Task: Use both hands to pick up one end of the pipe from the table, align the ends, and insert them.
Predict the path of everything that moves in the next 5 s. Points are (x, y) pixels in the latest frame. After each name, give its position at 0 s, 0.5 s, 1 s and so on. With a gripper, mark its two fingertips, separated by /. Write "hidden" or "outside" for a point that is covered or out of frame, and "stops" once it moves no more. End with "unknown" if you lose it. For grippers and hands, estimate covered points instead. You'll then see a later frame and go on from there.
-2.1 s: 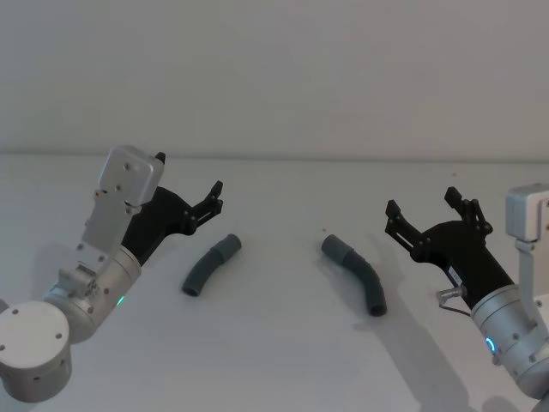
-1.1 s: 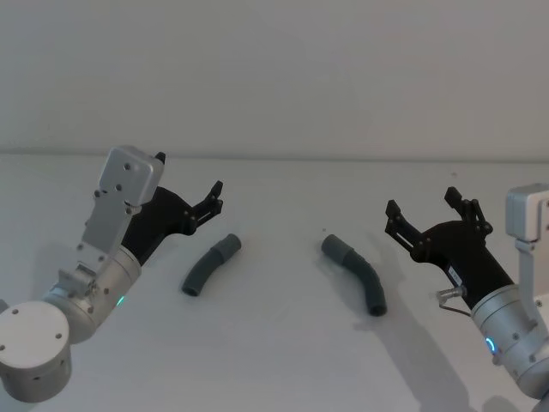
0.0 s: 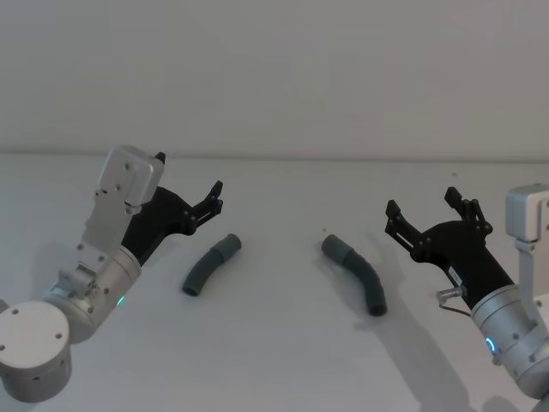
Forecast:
robot's left gripper: (165, 156)/(219, 186) (165, 156)/(219, 186) (169, 173)/(221, 203) (178, 205)/(225, 240) (183, 226)/(225, 263) (182, 236)/(224, 270) (188, 241)/(229, 273) (193, 245)/(233, 277) (198, 246)/(238, 277) (206, 245)/(244, 276) (206, 248)/(245, 278)

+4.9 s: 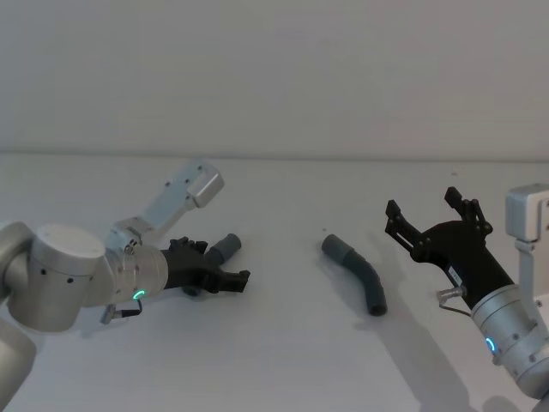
robot's left gripper: (206, 247)/(245, 277) (211, 252)/(240, 274) (215, 256)/(234, 270) stops
robot's right gripper: (392, 202)/(450, 188) (392, 202)/(450, 188) (392, 202)/(450, 188) (392, 202)/(450, 188) (379, 204)/(435, 187) (362, 220)/(416, 201) (363, 242)/(416, 225) (356, 254)/(407, 237) (348, 263)/(397, 244) (346, 266)/(395, 248) (344, 270)/(393, 253)

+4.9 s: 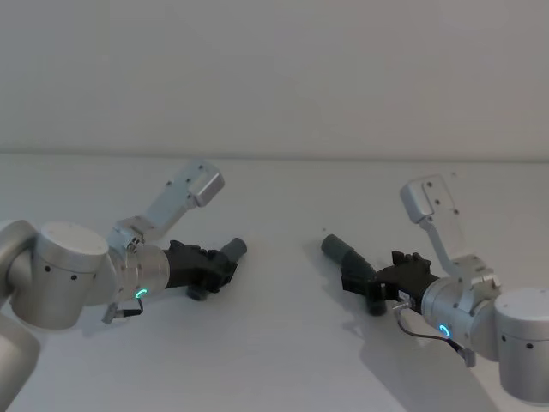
gray hose with white connector: (220, 264) (220, 264) (220, 264) (220, 264) (220, 264) (220, 264) (220, 264) (220, 264) (219, 261) (221, 244) (229, 239)
gray hose with wide socket: (358, 271) (358, 271) (358, 271) (358, 271) (358, 271) (358, 271) (358, 271) (361, 270) (361, 269) (365, 258) (367, 255)
robot's left gripper: (217, 258)/(231, 268) (217, 258)/(231, 268) (217, 258)/(231, 268) (217, 258)/(231, 268) (217, 258)/(231, 268) (217, 258)/(231, 268) (217, 258)/(231, 268) (217, 258)/(231, 268) (217, 257)/(230, 267) (220, 236)/(232, 249) (228, 227)/(238, 244)
robot's right gripper: (345, 270)/(393, 252) (343, 272)/(391, 254) (341, 274)/(390, 256) (340, 274)/(388, 256) (339, 276)/(387, 259) (342, 276)/(382, 262) (354, 272)/(371, 266) (359, 271)/(367, 268) (359, 271)/(367, 268) (360, 260)/(368, 256) (366, 254)/(372, 249)

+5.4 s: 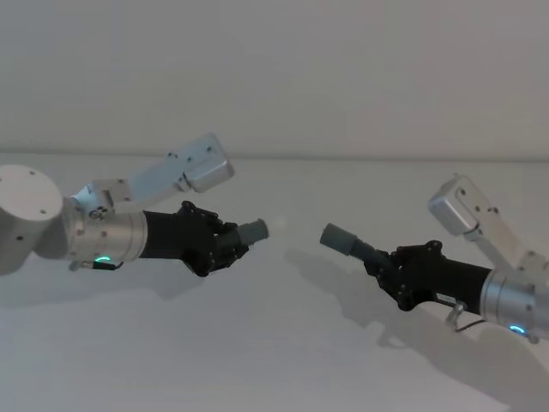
gray hose with white connector: (235, 239) (239, 257) (232, 288) (232, 296) (239, 301) (242, 300) (245, 294) (251, 292) (254, 291) stops
gray hose with wide socket: (367, 255) (371, 273) (377, 285) (375, 303) (372, 305) (372, 303) (373, 302) (373, 301) (373, 302) (370, 297) (366, 296)
robot's left gripper: (236, 233)/(243, 250) (241, 251)/(245, 270) (234, 281)/(234, 300) (234, 290)/(232, 310) (240, 296)/(238, 316) (243, 296)/(241, 316) (246, 290)/(244, 310) (252, 288)/(250, 307) (255, 286)/(253, 306) stops
robot's right gripper: (368, 262)/(373, 255) (371, 278)/(374, 269) (377, 290)/(379, 280) (377, 308)/(378, 297) (374, 310)/(376, 300) (374, 308)/(375, 298) (375, 307)/(376, 297) (375, 306)/(376, 296) (375, 308)/(376, 297) (372, 304)/(373, 293) (366, 299)/(367, 289)

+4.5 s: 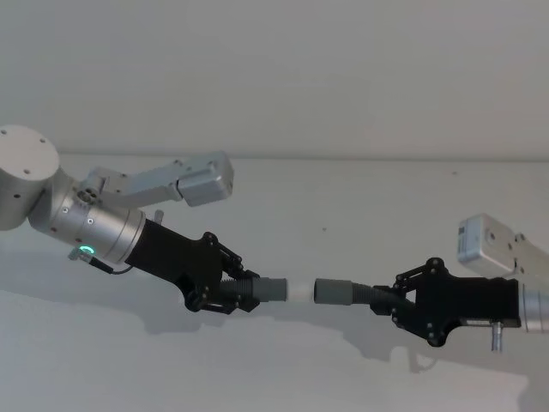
robot's right gripper: (372, 304)/(373, 293) (366, 299)/(367, 289) (363, 301)/(365, 290) (363, 298)/(365, 288) (363, 298)/(364, 288) (363, 302)/(365, 292) (365, 304)/(366, 294) (365, 300)/(366, 290) (364, 302)/(365, 292) stops

